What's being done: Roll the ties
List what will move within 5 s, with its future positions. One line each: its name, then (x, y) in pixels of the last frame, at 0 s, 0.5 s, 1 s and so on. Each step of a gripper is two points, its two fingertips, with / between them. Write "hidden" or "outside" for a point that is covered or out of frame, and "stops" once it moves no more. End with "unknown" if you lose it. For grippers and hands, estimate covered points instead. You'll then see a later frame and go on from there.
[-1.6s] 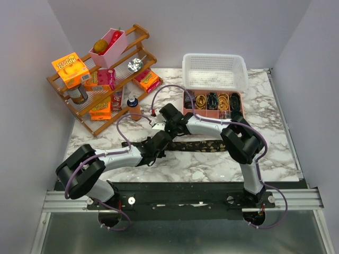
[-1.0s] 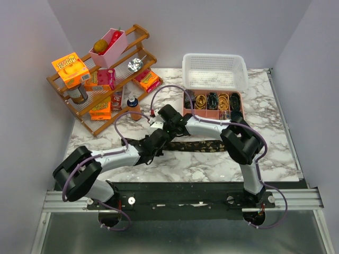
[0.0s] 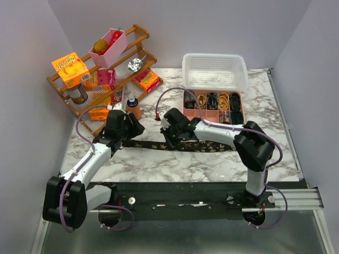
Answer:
black floral tie: (194, 146) (194, 146) (194, 146) (194, 146) (194, 146) (194, 146) (194, 146) (198, 151) (206, 151) stops
robot's left gripper: (136, 130)/(144, 127) (135, 129)/(138, 128) (126, 132)/(126, 132) (121, 138)/(121, 138) (122, 139)/(122, 139) (123, 138)/(123, 138) (121, 134)/(127, 131) (118, 140)/(124, 136) (124, 145)/(130, 141) (131, 145)/(136, 142) (131, 144)/(136, 141)
robot's right gripper: (167, 145)/(167, 145) (168, 146)/(168, 146) (167, 145)/(167, 145) (167, 145)/(167, 145) (166, 145)/(166, 145) (167, 145)/(167, 145) (168, 146)/(168, 146) (175, 151)/(175, 151) (183, 148)/(183, 148) (170, 143)/(170, 143) (147, 146)/(147, 146)

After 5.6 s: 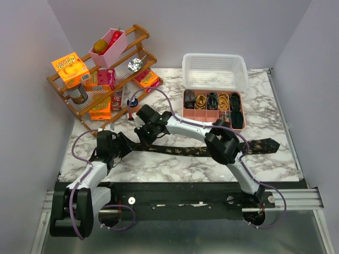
robot's left gripper: (133, 147)/(137, 144) (133, 147)/(137, 144) (135, 145)/(137, 144) (137, 140)/(137, 140) (137, 140)/(137, 140) (137, 138)/(137, 138) (139, 138)/(139, 138) (143, 138)/(143, 138) (144, 137)/(144, 137) (146, 136)/(146, 136) (148, 136)/(148, 136)
robot's right gripper: (142, 148)/(142, 148) (143, 149)/(143, 149) (143, 149)/(143, 149) (143, 149)/(143, 149) (144, 146)/(144, 146) (143, 142)/(143, 142) (144, 145)/(144, 145) (145, 145)/(145, 145) (146, 144)/(146, 144) (147, 144)/(147, 144) (150, 141)/(150, 141)

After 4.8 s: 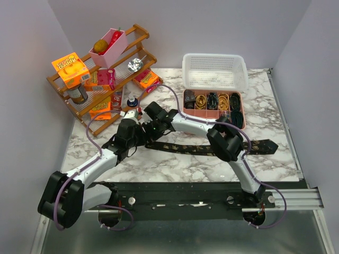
robot's left gripper: (149, 136)/(149, 136) (145, 138)/(145, 138) (154, 141)/(154, 141) (156, 143)/(163, 143) (156, 141)/(163, 141) (155, 140)/(162, 140) (149, 140)/(155, 138) (143, 136)/(149, 134) (145, 143)/(151, 141) (150, 143)/(154, 141) (151, 138)/(151, 138)
robot's right gripper: (148, 143)/(148, 143) (151, 128)/(151, 128) (163, 133)/(163, 133) (164, 133)/(164, 133) (164, 133)/(164, 133) (160, 135)/(160, 135) (157, 139)/(157, 139) (156, 143)/(156, 143) (158, 146)/(158, 146) stops

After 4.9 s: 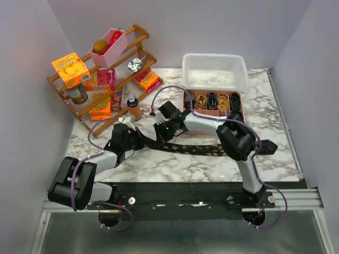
black floral tie: (210, 150) (207, 148) (207, 147) (206, 147) (203, 147) (201, 147) (203, 148) stops
robot's left gripper: (151, 140)/(151, 140) (150, 137)/(150, 137) (151, 137)/(151, 137) (146, 136)/(146, 136) (140, 137)/(140, 137) (144, 140)/(144, 140) (152, 142)/(154, 142) (156, 143)/(161, 143) (155, 138)/(163, 138) (139, 137)/(150, 134) (145, 142)/(153, 138)
robot's right gripper: (157, 146)/(157, 146) (151, 143)/(151, 143) (150, 143)/(150, 143) (151, 143)/(151, 143) (154, 133)/(154, 133) (163, 132)/(163, 132) (165, 133)/(165, 133) (166, 135)/(166, 135) (166, 136)/(166, 136) (159, 137)/(159, 137) (158, 144)/(158, 144)

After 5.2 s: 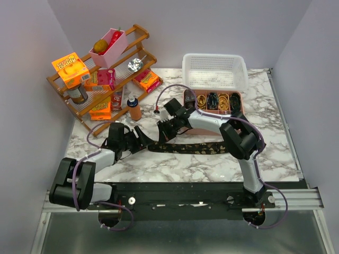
black floral tie: (204, 148) (204, 148) (203, 148) (200, 147) (200, 146) (199, 146) (198, 145) (196, 145) (194, 145) (195, 145) (198, 145)
robot's left gripper: (146, 145)/(153, 141) (151, 145)/(154, 143) (152, 142)/(152, 141) (148, 137)/(149, 137) (151, 137)/(152, 137) (157, 136)/(157, 136) (149, 139)/(150, 139) (139, 139)/(140, 139) (141, 141)/(141, 141) (149, 143)/(150, 143) (154, 142)/(160, 142)
robot's right gripper: (159, 145)/(159, 145) (159, 146)/(159, 146) (158, 145)/(158, 145) (156, 144)/(156, 144) (155, 144)/(155, 144) (156, 143)/(156, 143) (156, 143)/(156, 143) (161, 134)/(161, 134) (168, 131)/(168, 131) stops

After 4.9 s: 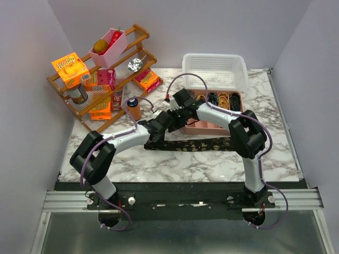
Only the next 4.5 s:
robot's left gripper: (153, 142)/(159, 143) (153, 140)/(164, 141) (138, 139)/(150, 135) (141, 143)/(150, 137) (143, 143)/(151, 138) (149, 143)/(155, 139) (153, 142)/(154, 141) (148, 138)/(150, 137) stops
robot's right gripper: (169, 132)/(169, 132) (168, 133)/(168, 133) (163, 135)/(163, 135) (154, 140)/(154, 140) (156, 141)/(156, 141) (158, 142)/(158, 142) (158, 142)/(158, 142) (159, 142)/(159, 142) (158, 143)/(158, 143) (155, 143)/(155, 143)

